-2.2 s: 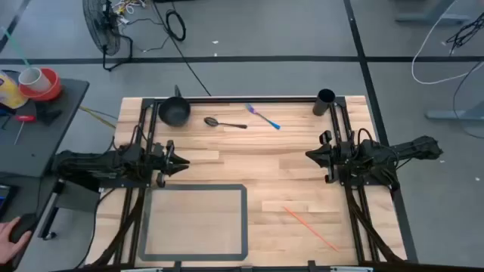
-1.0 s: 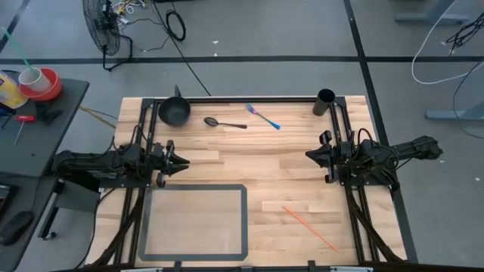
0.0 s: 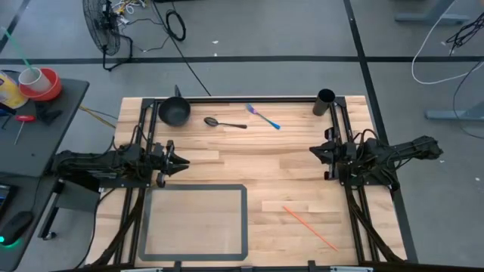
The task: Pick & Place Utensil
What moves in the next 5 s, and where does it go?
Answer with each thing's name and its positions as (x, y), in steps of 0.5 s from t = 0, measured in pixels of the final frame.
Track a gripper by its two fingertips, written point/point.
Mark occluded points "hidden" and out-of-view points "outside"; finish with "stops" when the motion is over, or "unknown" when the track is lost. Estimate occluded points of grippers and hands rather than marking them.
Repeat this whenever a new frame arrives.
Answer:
black cup: (324, 102) (324, 102) (324, 102) (324, 102) (324, 102) (324, 102) hidden hidden hidden (318, 104) (301, 113)
robot's right gripper: (310, 149)/(310, 148) (320, 119)/(320, 118) (307, 112)/(309, 111) (306, 115)/(319, 114) (312, 108)/(330, 111) (315, 100)/(333, 105) (319, 96)/(336, 102) (319, 93)/(336, 100) (319, 94)/(335, 101) (316, 98)/(331, 102) (294, 113)/(309, 111)

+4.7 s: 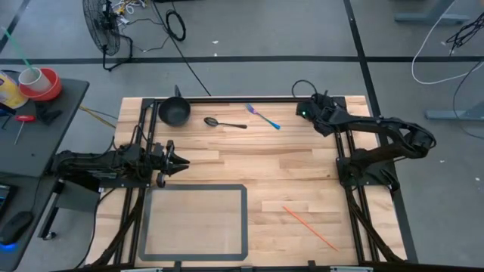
black cup: (318, 104) (290, 119) (256, 158) (234, 189) (233, 192) (232, 192) (232, 192) (234, 195) (235, 195) (233, 195) (231, 196)
robot's right gripper: (308, 103)/(323, 105) (284, 122)/(298, 116) (254, 163)/(260, 148) (234, 199)/(235, 180) (233, 200)/(235, 183) (233, 200)/(235, 182) (232, 200)/(234, 181) (231, 205)/(232, 184) (232, 204)/(233, 184) (232, 203)/(232, 184) (230, 206)/(229, 187)

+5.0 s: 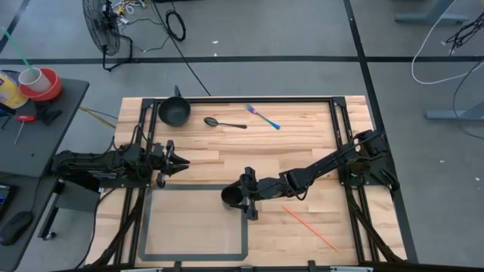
robot's right gripper: (230, 206)/(229, 187) (228, 207)/(228, 188) (228, 207)/(228, 186) (238, 207)/(238, 185) (244, 223)/(245, 202) (241, 233)/(243, 212) (247, 236)/(247, 215) (243, 238)/(242, 216) (246, 238)/(245, 217) (243, 235)/(243, 214) (249, 237)/(249, 216)

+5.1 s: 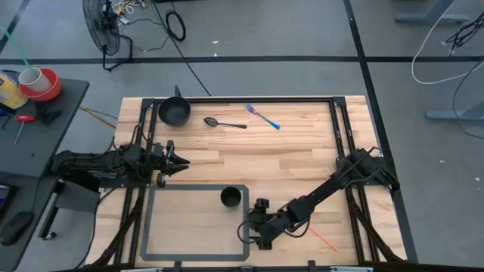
orange straw: (311, 229) (311, 229) (311, 229) (311, 229) (311, 229) (311, 229) (310, 230) (304, 224) (268, 194) (239, 181) (236, 184)
robot's right gripper: (248, 236)/(248, 215) (266, 223)/(271, 203) (287, 215)/(295, 202) (286, 212)/(291, 205) (286, 212)/(288, 209) (287, 211)/(288, 210) (287, 211)/(288, 210) (287, 210)/(287, 209) (257, 175)/(257, 175) (234, 166)/(234, 166) (221, 190)/(221, 190)

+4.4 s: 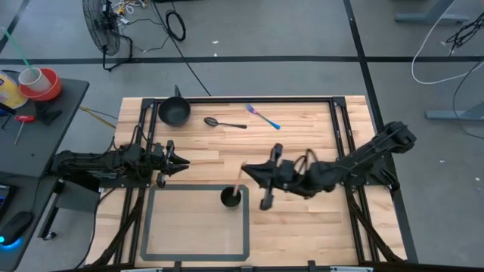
robot's left gripper: (190, 163)/(189, 167) (190, 163)/(189, 167) (190, 163)/(189, 167) (188, 157)/(187, 161) (181, 130)/(182, 132) (182, 119)/(187, 122) (179, 115)/(191, 121) (178, 119)/(190, 124) (179, 120)/(186, 123) (180, 122)/(183, 125) (179, 121)/(181, 124)
robot's right gripper: (241, 166)/(241, 166) (222, 187)/(222, 187) (222, 194)/(222, 188) (243, 181)/(246, 163) (253, 168)/(258, 151) (250, 168)/(255, 150) (250, 170)/(255, 152) (250, 172)/(255, 154) stops

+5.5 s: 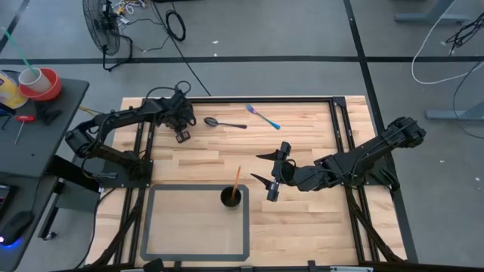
black bowl: (176, 113) (177, 113) (185, 141) (191, 186) (193, 212) (192, 218) (192, 219) (192, 220) (191, 221) stops
robot's left gripper: (183, 126)/(184, 127) (185, 128)/(185, 128) (188, 157)/(188, 157) (189, 203)/(189, 204) (189, 240)/(189, 241) (187, 240)/(187, 240) (190, 241)/(189, 242) (188, 242)/(188, 243) (188, 241)/(188, 243) (187, 240)/(186, 247) (192, 236)/(190, 246)

